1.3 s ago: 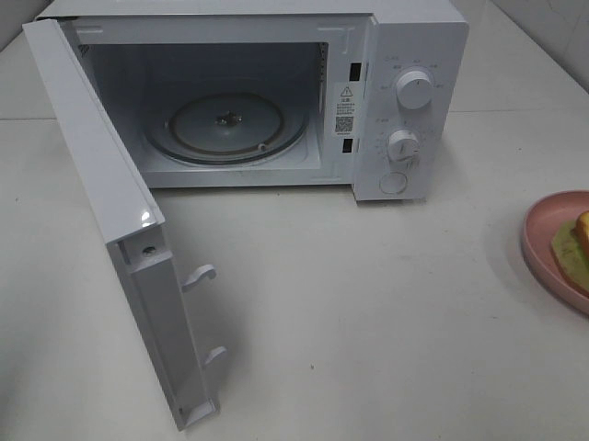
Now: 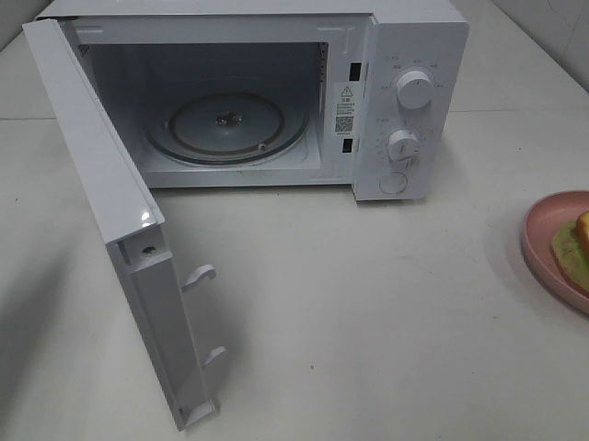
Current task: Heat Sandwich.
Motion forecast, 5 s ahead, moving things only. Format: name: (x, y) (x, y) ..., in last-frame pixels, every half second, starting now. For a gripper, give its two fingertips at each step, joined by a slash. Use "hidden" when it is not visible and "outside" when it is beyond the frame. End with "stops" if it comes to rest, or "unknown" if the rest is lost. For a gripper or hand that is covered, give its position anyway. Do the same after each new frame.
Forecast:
white microwave door: (121, 219) (147, 204) (184, 167) (221, 123) (218, 125) (212, 117) (211, 113) stops
black robot gripper: outside (94, 187)/(83, 142) (142, 179)/(132, 132) (222, 164)/(211, 116) (282, 147)/(267, 102) (318, 125)/(298, 85) (344, 123)/(325, 84) (346, 116)/(324, 79) (347, 110)/(323, 75) (306, 138)/(300, 104) (249, 175)/(261, 139)

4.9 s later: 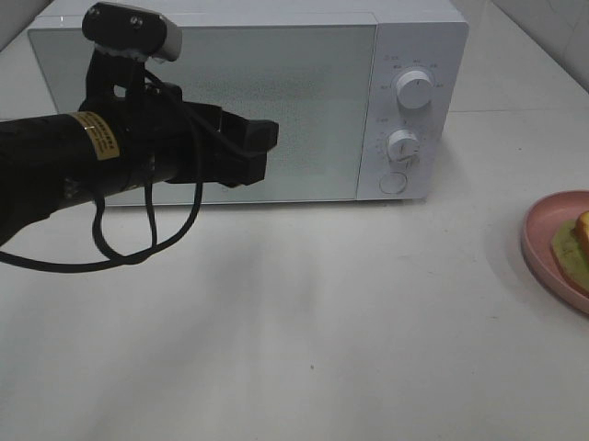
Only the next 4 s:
black robot gripper: (264, 168)/(277, 133) (190, 204)/(197, 160) (115, 240)/(117, 188) (55, 268)/(52, 209) outside outside outside outside outside

